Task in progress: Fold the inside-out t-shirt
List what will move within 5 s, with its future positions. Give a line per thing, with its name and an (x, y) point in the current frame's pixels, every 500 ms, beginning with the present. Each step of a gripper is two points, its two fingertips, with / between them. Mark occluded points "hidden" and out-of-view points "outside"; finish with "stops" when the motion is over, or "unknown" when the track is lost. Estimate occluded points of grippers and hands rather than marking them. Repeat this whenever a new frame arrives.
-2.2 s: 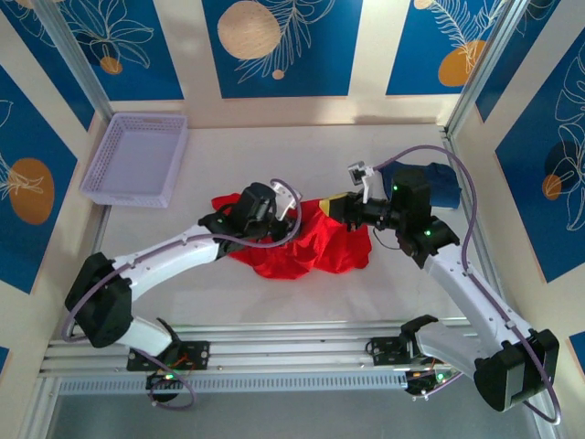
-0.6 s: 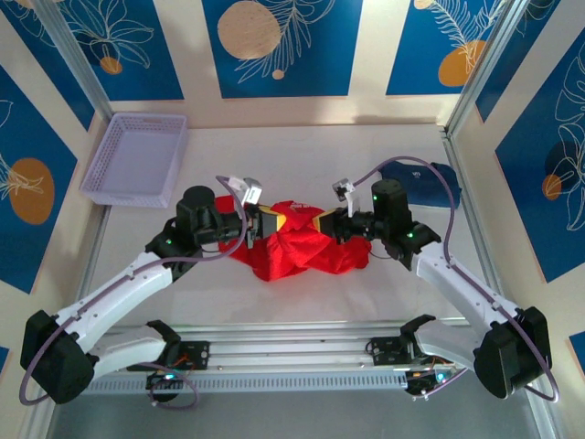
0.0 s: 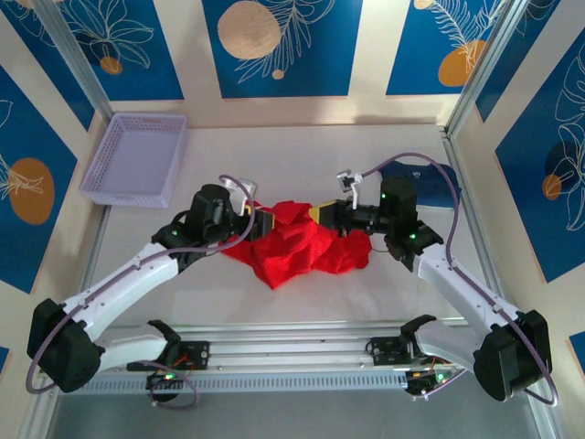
robot's left gripper: (255, 210)/(272, 216) (274, 209)/(296, 226) (270, 201)/(281, 206) (277, 211)/(277, 211) (268, 214)/(276, 218) (279, 221)/(291, 231) (282, 208)/(296, 219) (286, 208)/(286, 208) (263, 217)/(263, 217) (261, 223)/(268, 225) (263, 223)/(263, 223)

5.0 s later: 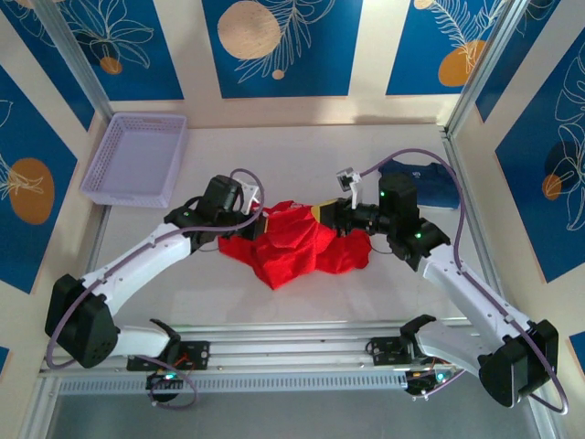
robot's left gripper: (264, 223)/(264, 223) (253, 224)/(264, 228) (268, 235)/(278, 241) (278, 237)/(285, 241) (281, 241)/(282, 241) (274, 240)/(274, 240) (284, 259)/(284, 260) (280, 249)/(290, 260) (285, 258)/(300, 268) (303, 255)/(308, 259) (300, 258)/(307, 263)
robot's right gripper: (314, 209)/(314, 209) (312, 212)/(312, 212) (312, 211)/(312, 211) (312, 211)/(312, 211) (312, 211)/(312, 211) (330, 198)/(331, 198) (331, 207)/(331, 207) (331, 217)/(331, 217) stops

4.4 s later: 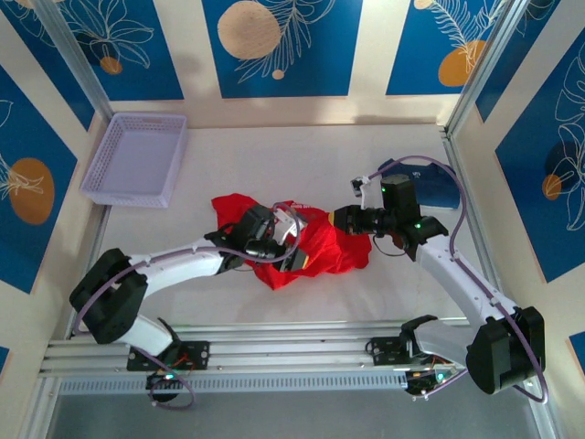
red t-shirt: (292, 238) (291, 237) (290, 237) (289, 237) (287, 237) (283, 226) (288, 172) (285, 196) (281, 218) stops
robot's left gripper: (302, 255)/(308, 259) (300, 257)/(308, 262) (301, 257)/(302, 258) (247, 209)/(247, 209) (222, 202)/(222, 202) (220, 182)/(220, 182) (213, 95)/(213, 95) (184, 144)/(184, 144) (196, 175)/(196, 175) (198, 178)/(198, 178) (199, 179)/(199, 179)
robot's right gripper: (331, 217)/(331, 217) (331, 214)/(331, 214) (331, 214)/(331, 214) (304, 207)/(316, 204) (329, 229)/(346, 228) (336, 228)/(336, 228) (365, 134)/(366, 134) (310, 239)/(324, 235) (323, 207)/(339, 207) (321, 194)/(335, 195) (318, 198)/(329, 200)

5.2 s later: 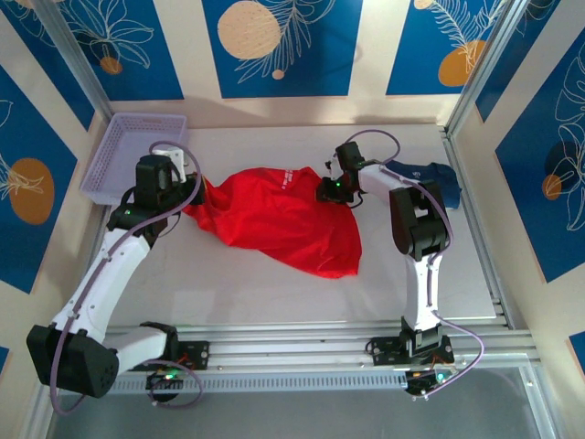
red t-shirt: (281, 219) (281, 219) (283, 217) (282, 217) (281, 218) (281, 218) (281, 218) (281, 217) (283, 213) (270, 189) (253, 169)
robot's left gripper: (199, 179)/(199, 179) (199, 180)/(199, 180) (187, 176)/(187, 176) (181, 180)/(181, 180) (185, 184)/(185, 184) (186, 184)/(186, 184) (187, 185)/(187, 185) (187, 186)/(187, 186) (177, 184)/(177, 184) (151, 159)/(151, 159) (49, 73)/(49, 73)
robot's right gripper: (318, 198)/(325, 199) (321, 196)/(322, 196) (352, 180)/(352, 180) (335, 184)/(336, 184) (332, 181)/(343, 183) (337, 203)/(351, 205) (333, 204)/(345, 208) (336, 203)/(340, 204) (353, 180)/(353, 180) (367, 164)/(367, 164) (431, 116)/(432, 116)

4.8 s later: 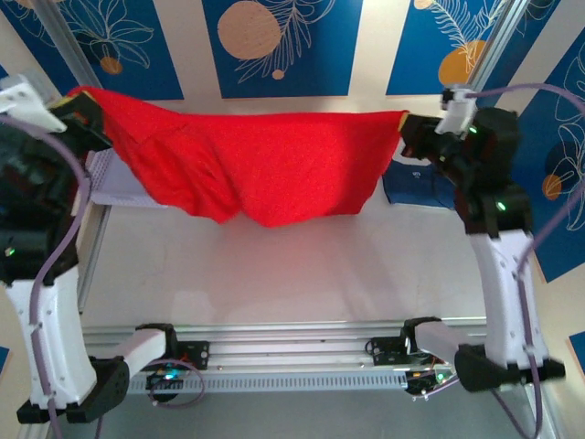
red t-shirt: (247, 162) (262, 179) (274, 179) (254, 202) (238, 221) (242, 227) (243, 230) (244, 230) (249, 230) (257, 230) (271, 230)
robot's left gripper: (85, 92)/(85, 92) (77, 72)/(77, 72) (115, 75)/(115, 75) (2, 104)/(2, 104) (48, 37)/(48, 37) (185, 91)/(199, 87) (197, 140)/(218, 132) (206, 218)/(226, 210) (223, 224)/(243, 218) (220, 216)/(241, 211) (214, 215)/(236, 209)
robot's right gripper: (405, 117)/(406, 117) (429, 124)/(429, 124) (416, 109)/(417, 109) (475, 136)/(475, 136) (467, 108)/(467, 108) (371, 104)/(380, 104) (326, 178)/(337, 179) (319, 211)/(328, 213) (331, 208)/(339, 211) (343, 209)/(348, 212) (361, 206)/(366, 208)

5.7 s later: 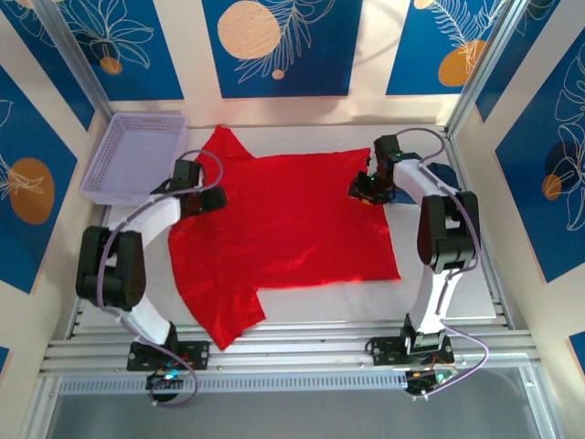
red t-shirt: (272, 230) (272, 230) (272, 228) (272, 228) (272, 228) (272, 228) (272, 228) (272, 228) (273, 225) (277, 215) (276, 209)
robot's left gripper: (197, 206)/(220, 199) (200, 185)/(223, 181) (203, 180)/(226, 175) (204, 179)/(226, 175) (194, 194)/(218, 186) (218, 217)/(239, 208) (213, 191)/(235, 183) (208, 184)/(229, 176) (211, 177)/(232, 169) (217, 165)/(236, 156) (217, 164)/(237, 154)
robot's right gripper: (351, 196)/(360, 199) (333, 217)/(341, 220) (346, 227)/(353, 230) (348, 228)/(357, 230) (352, 223)/(363, 226) (349, 228)/(361, 232) (340, 189)/(350, 194) (347, 181)/(356, 186) (347, 175)/(355, 179) (350, 165)/(357, 171) (349, 177)/(360, 182)

